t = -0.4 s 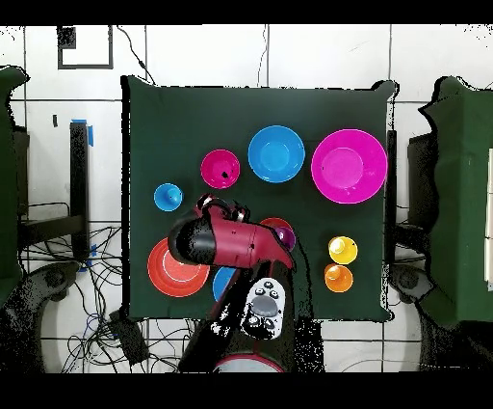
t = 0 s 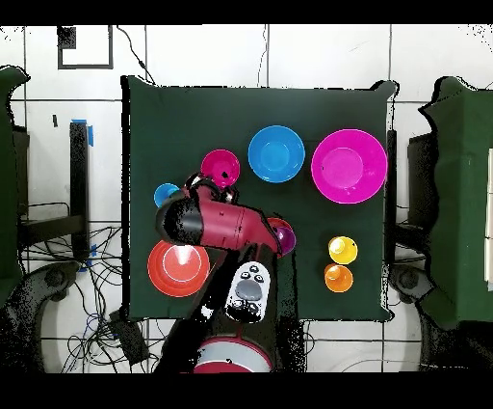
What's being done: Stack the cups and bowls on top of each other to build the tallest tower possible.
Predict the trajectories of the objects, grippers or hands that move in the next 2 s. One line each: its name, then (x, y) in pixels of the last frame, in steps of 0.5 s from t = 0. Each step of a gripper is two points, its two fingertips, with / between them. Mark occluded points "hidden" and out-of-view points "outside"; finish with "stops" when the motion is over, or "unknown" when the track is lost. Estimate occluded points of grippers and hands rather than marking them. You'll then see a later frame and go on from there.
gripper: (213, 174)/(227, 182) (221, 160)/(235, 168) (235, 146)/(249, 156) (242, 130)/(256, 140) (238, 125)/(252, 135)

